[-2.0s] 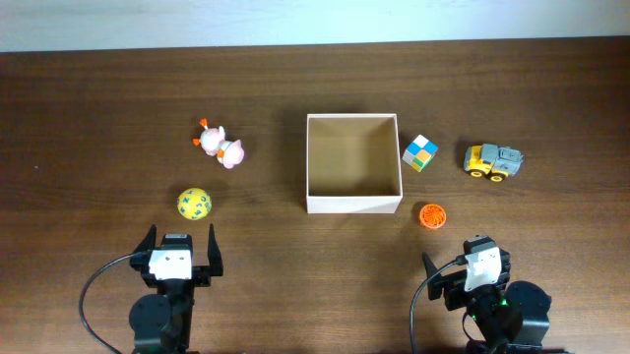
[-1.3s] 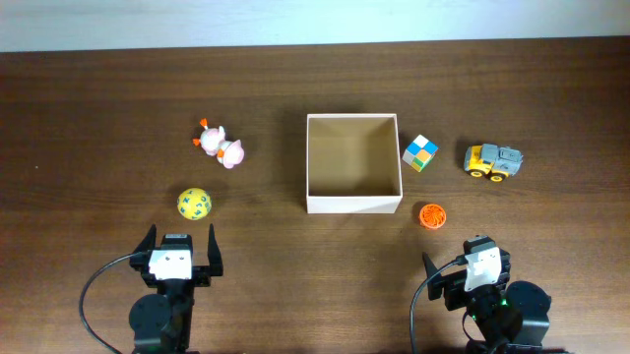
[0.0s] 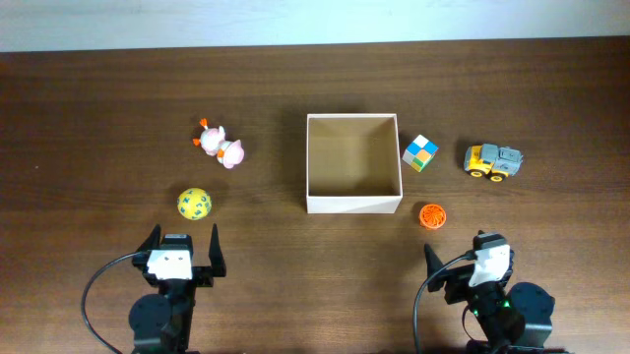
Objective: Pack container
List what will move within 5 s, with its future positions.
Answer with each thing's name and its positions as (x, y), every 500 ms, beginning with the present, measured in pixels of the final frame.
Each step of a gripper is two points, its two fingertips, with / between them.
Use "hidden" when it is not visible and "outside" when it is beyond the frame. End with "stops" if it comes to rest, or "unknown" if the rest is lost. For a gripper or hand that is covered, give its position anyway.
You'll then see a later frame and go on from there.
yellow and grey toy truck: (493, 161) (493, 161) (493, 161) (493, 161) (493, 161) (493, 161) (493, 161) (493, 162) (490, 162) (486, 158) (480, 132)
robot's left gripper: (160, 227)/(212, 227) (138, 188)/(194, 183) (118, 95)/(175, 92) (114, 118)/(163, 110) (108, 130)/(159, 121) stops
robot's right gripper: (427, 246)/(474, 235) (439, 234)/(487, 231) (448, 161)/(495, 166) (472, 114)/(524, 127) (485, 120)/(532, 133) (491, 122)/(536, 102) (479, 156)/(515, 133) (486, 166)/(520, 145) (482, 179)/(513, 159) (484, 173)/(511, 161) (475, 171)/(499, 170)

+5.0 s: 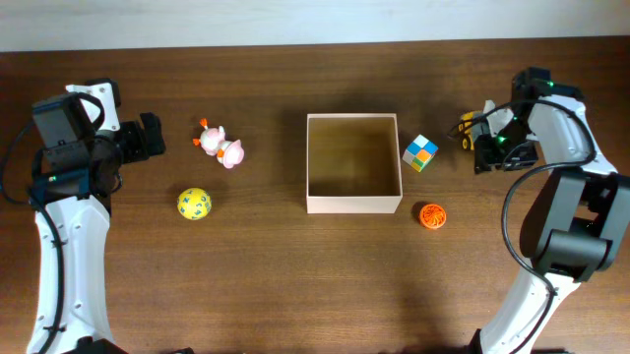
yellow and grey toy truck: (480, 132) (478, 131) (479, 131) (479, 131) (476, 131) (467, 133) (417, 128) (366, 142) (377, 150) (371, 153) (374, 157)
robot's right gripper: (475, 171)/(499, 170) (471, 149)/(508, 148) (469, 125)/(507, 124) (465, 127)/(495, 129) (470, 133)/(485, 134) (462, 137)/(478, 138) (394, 103)/(412, 100) (355, 141)/(373, 138) (366, 143)/(383, 143) (356, 148)/(382, 149) (353, 140)/(393, 139)

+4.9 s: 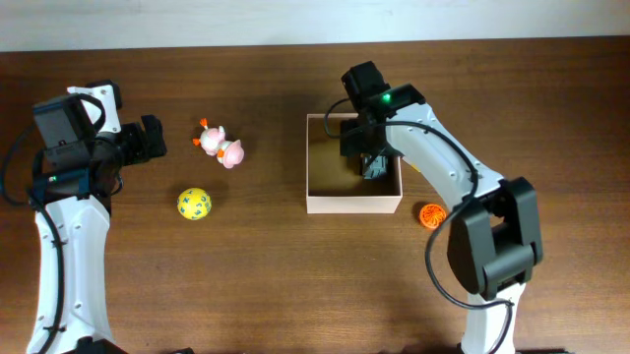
multicoloured puzzle cube: (420, 152) (420, 152) (420, 152) (420, 152) (420, 153) (418, 154) (426, 153) (435, 143) (423, 132) (379, 138) (336, 143)
robot's right gripper: (352, 144)/(389, 144) (391, 97)/(446, 101) (441, 129)/(490, 127) (418, 161)/(449, 151) (412, 154)/(441, 142) (408, 162)/(432, 151) (422, 158)/(437, 153) (429, 159)/(446, 155) (404, 103)/(425, 101) (321, 140)/(339, 138) (321, 148)/(339, 147)

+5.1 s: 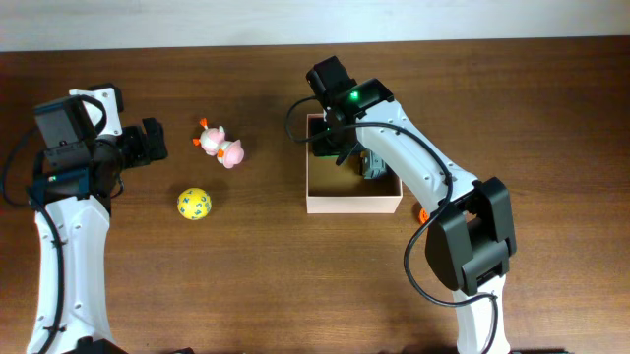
multicoloured puzzle cube: (327, 145) (322, 166) stops
orange lattice disc: (432, 215) (432, 215) (432, 215) (432, 215) (432, 215) (432, 215) hidden hidden hidden (346, 161) (346, 164)
robot's left gripper: (111, 141)/(160, 131) (111, 142)/(161, 132) (111, 142)/(161, 132) (111, 142)/(161, 132) (111, 142)/(161, 132) (112, 143)/(161, 133) (112, 143)/(161, 133) (112, 143)/(161, 133) (112, 143)/(161, 133) (112, 143)/(161, 133) (115, 129)/(166, 121)
robot's right gripper: (319, 147)/(338, 146) (315, 141)/(345, 140) (412, 116)/(451, 120) (433, 179)/(469, 185) (412, 216)/(442, 220) (415, 216)/(444, 220) (420, 217)/(439, 219) (418, 152)/(439, 153) (344, 137)/(363, 135) (332, 145)/(365, 140) (396, 104)/(445, 105)

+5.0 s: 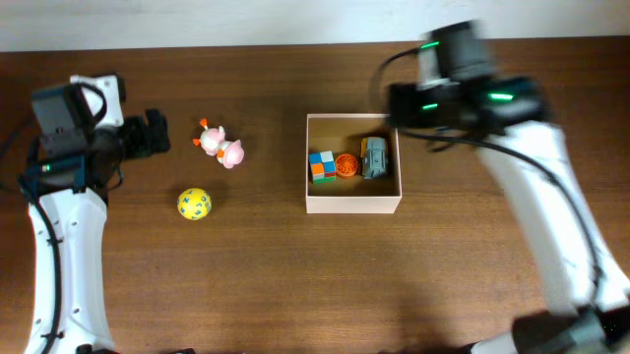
pink and white toy duck: (219, 146) (219, 146) (219, 146) (223, 149) (247, 139) (307, 118) (339, 152) (356, 180) (353, 185) (346, 186) (345, 186)
robot's left gripper: (115, 129)/(166, 121) (178, 119)/(212, 113) (214, 146)/(233, 134) (220, 159)/(234, 149) (227, 126)/(227, 126) (300, 113)/(300, 113) (339, 149)/(339, 149) (354, 170)/(352, 180) (350, 138)/(350, 183) (251, 82)/(277, 127) (148, 128)/(191, 130)
robot's right gripper: (396, 104)/(445, 105) (457, 116)/(504, 129) (456, 123)/(503, 137) (458, 124)/(501, 136) (458, 125)/(501, 137) (458, 126)/(501, 137) (458, 126)/(501, 136) (458, 126)/(501, 136) (458, 126)/(501, 136) (456, 127)/(502, 138) (453, 128)/(505, 140)

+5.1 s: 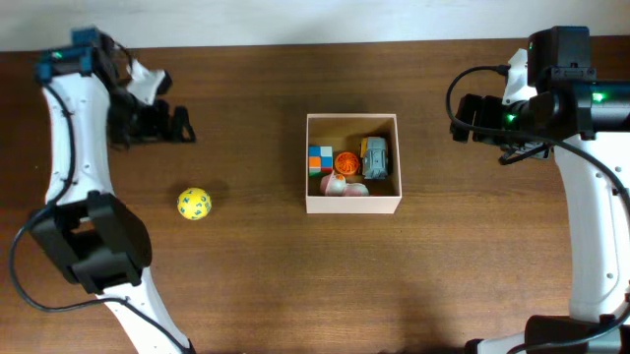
yellow ball with blue marks: (194, 204) (194, 204) (197, 206) (202, 210) (222, 141) (260, 128) (273, 125) (294, 119) (320, 111) (325, 109) (328, 116)
robot's left gripper: (156, 144)/(197, 141) (174, 190)/(214, 184) (185, 206)/(210, 201) (199, 209)/(212, 207) (221, 129)/(236, 131) (255, 120)/(270, 124) (256, 118)/(271, 122) (293, 108)/(307, 115) (316, 99)/(329, 108) (321, 95)/(334, 104) (327, 109)/(339, 118)

